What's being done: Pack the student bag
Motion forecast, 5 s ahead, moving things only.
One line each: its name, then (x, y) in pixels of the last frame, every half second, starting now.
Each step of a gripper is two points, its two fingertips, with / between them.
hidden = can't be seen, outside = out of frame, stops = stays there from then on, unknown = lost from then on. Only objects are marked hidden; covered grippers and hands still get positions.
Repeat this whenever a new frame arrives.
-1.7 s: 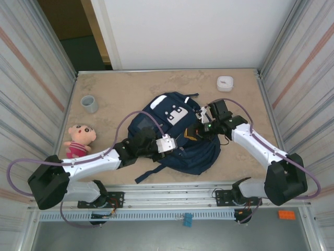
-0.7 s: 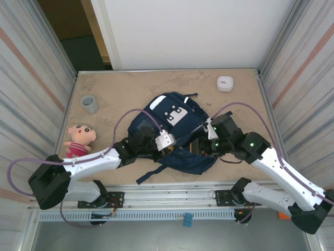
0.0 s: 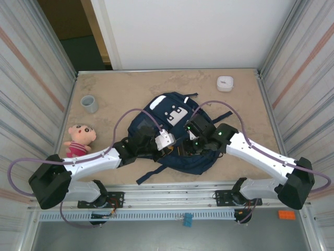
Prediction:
robot's left gripper: (173, 147)/(174, 148) (173, 146)/(173, 147) (163, 144)/(166, 149) (139, 146)/(146, 145) (137, 152)/(142, 148) (138, 137)/(138, 137) (139, 128)/(142, 125) (136, 141)/(140, 136) (151, 149)/(155, 144) (157, 147)/(157, 147) (146, 140)/(146, 139)
robot's right gripper: (180, 151)/(186, 151) (183, 149)/(183, 149) (189, 148)/(189, 148) (186, 153)/(186, 153) (183, 155)/(183, 155) (175, 158)/(175, 158) (166, 158)/(166, 158) (163, 158)/(163, 158) (163, 158)/(163, 158) (163, 158)/(163, 158) (168, 150)/(168, 150)

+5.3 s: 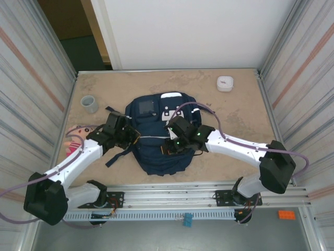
robot's left gripper: (139, 136)/(139, 136) (140, 144)/(146, 137) (145, 149)/(147, 145) (144, 142)/(145, 141) (140, 141)/(144, 135) (147, 152)/(152, 145) (147, 143)/(151, 136) (148, 139)/(148, 139) (142, 140)/(144, 137) (149, 145)/(154, 138) (154, 141)/(154, 140)
robot's right gripper: (163, 150)/(163, 150) (161, 150)/(162, 150) (161, 152)/(161, 152) (157, 152)/(157, 152) (154, 149)/(155, 148) (155, 148)/(155, 148) (155, 148)/(155, 148) (157, 147)/(157, 147) (161, 146)/(161, 146) stops

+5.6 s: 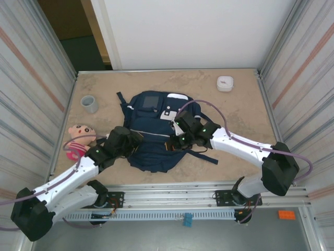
robot's left gripper: (139, 143)/(142, 138) (133, 125)/(142, 126) (151, 131)/(156, 145) (160, 136)/(161, 149) (161, 136)/(161, 140) (153, 135)/(153, 138) (167, 129)/(167, 141) (170, 137)/(169, 141) (170, 139)/(170, 140) (165, 144)/(165, 145) (152, 117)/(161, 128)
robot's right gripper: (167, 147)/(167, 147) (167, 146)/(167, 146) (166, 145)/(166, 145) (166, 146)/(166, 146) (168, 143)/(168, 143) (175, 139)/(175, 139) (176, 141)/(176, 141) (175, 141)/(175, 141) (183, 134)/(183, 134) (199, 123)/(199, 123) (193, 124)/(201, 129)

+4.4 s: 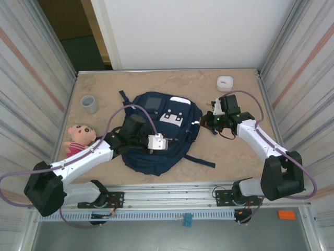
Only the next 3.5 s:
navy blue backpack: (159, 132) (159, 132) (159, 132) (161, 131) (166, 129) stops
robot's left gripper: (165, 144)/(165, 145) (161, 127)/(166, 140) (133, 128)/(145, 132) (151, 140)/(162, 145) (136, 111)/(155, 118) (102, 126)/(121, 128) (102, 122)/(120, 123) (99, 115)/(117, 115)
robot's right gripper: (199, 122)/(199, 122) (194, 122)/(202, 127) (185, 131)/(193, 136) (191, 122)/(198, 127) (218, 98)/(231, 107) (228, 119)/(245, 121) (220, 120)/(236, 120) (222, 116)/(239, 118)

